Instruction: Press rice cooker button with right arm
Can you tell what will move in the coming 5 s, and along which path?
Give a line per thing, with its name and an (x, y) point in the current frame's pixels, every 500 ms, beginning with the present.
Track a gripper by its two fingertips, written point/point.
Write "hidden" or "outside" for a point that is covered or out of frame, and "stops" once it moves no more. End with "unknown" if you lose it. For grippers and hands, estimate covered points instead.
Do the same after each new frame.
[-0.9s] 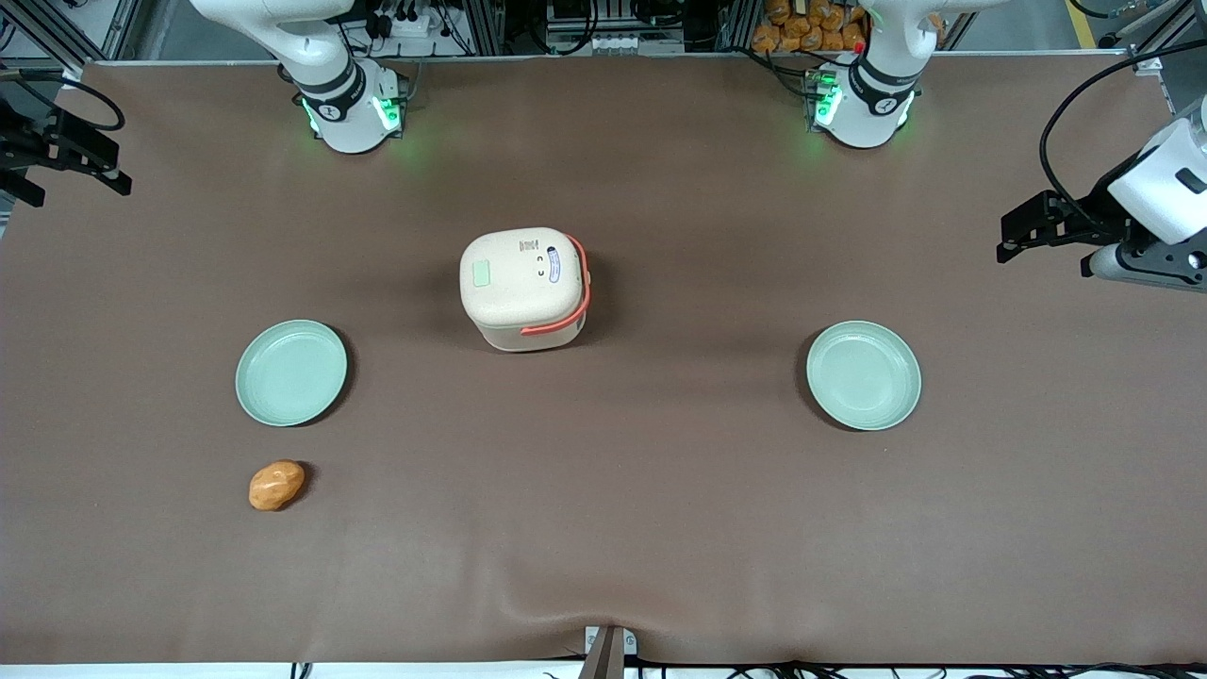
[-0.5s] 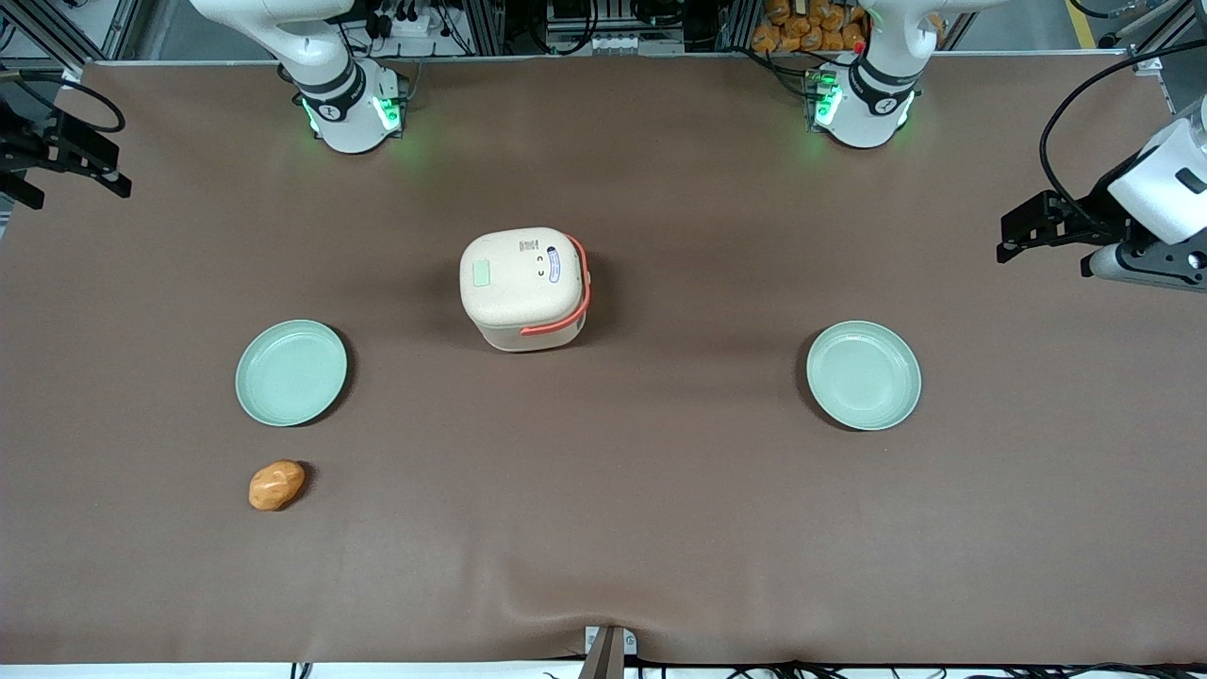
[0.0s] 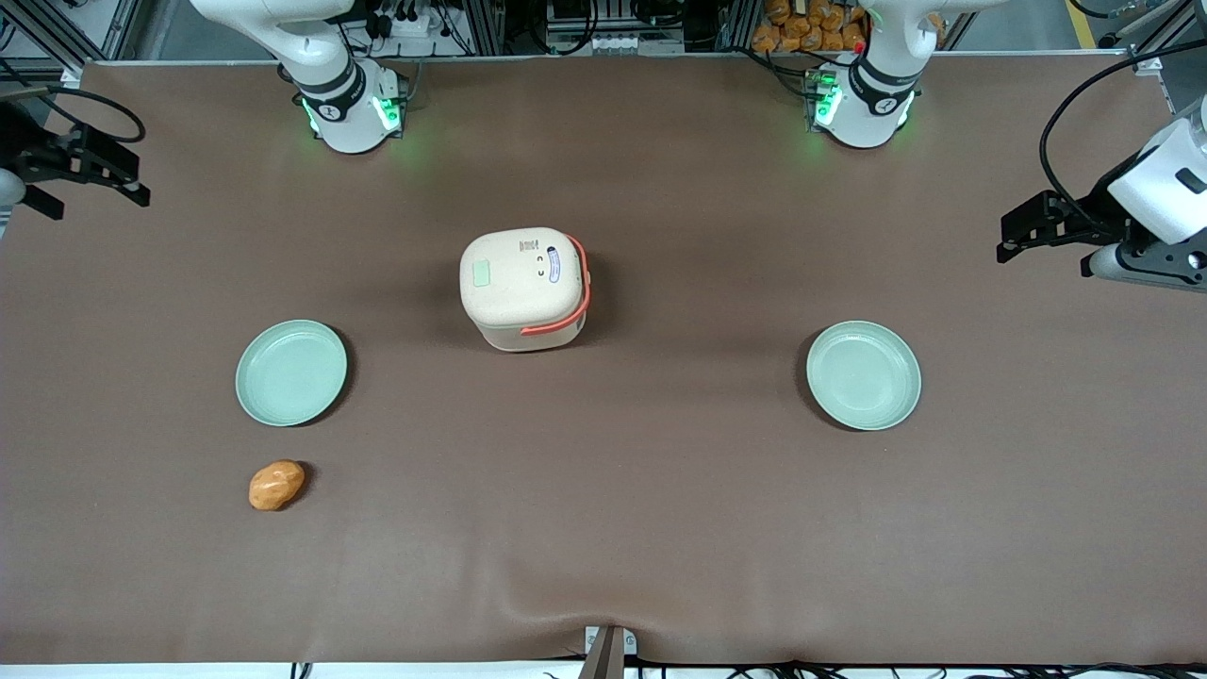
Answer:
gripper: (67, 213)/(147, 200) (114, 221)/(184, 205) (265, 222)/(275, 220) (350, 235)/(351, 235) (401, 253)/(401, 253) (429, 260)/(430, 260) (456, 260)/(457, 260) (476, 272)/(476, 272) stops

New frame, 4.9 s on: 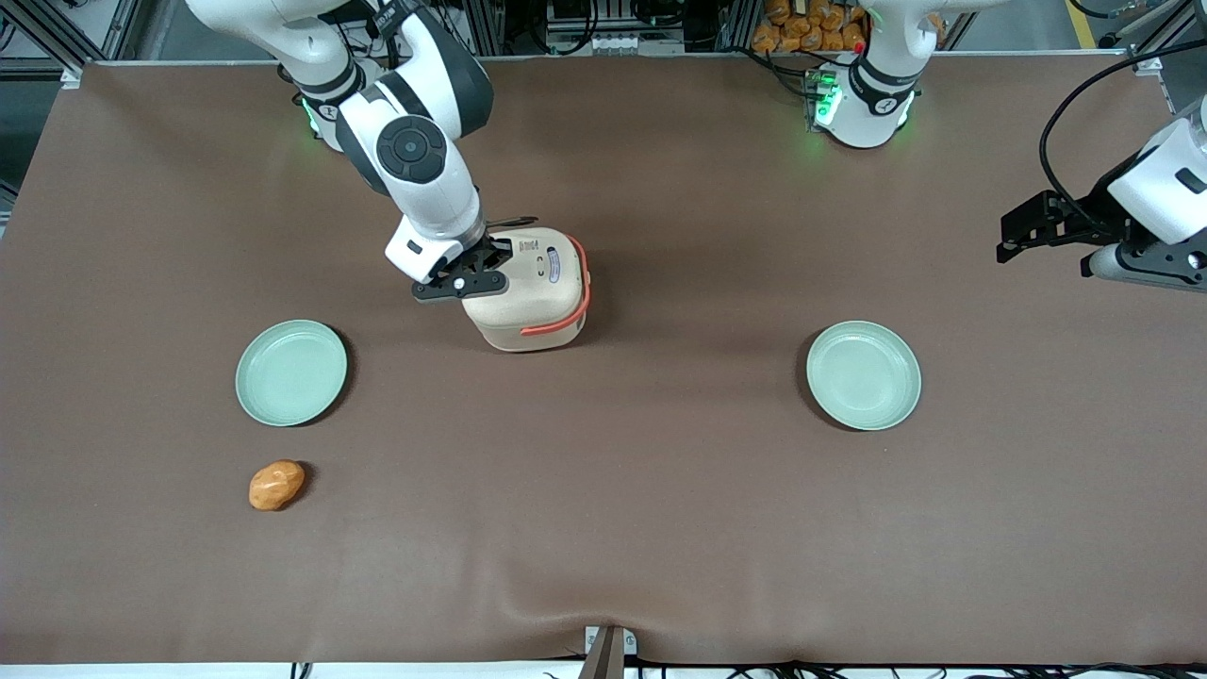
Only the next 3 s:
gripper: (479, 275)/(479, 275) (456, 272)/(461, 272) (314, 252)/(372, 254) (134, 245)/(216, 244) (64, 230)/(142, 224) (54, 220)/(132, 212) (50, 217)/(128, 209)

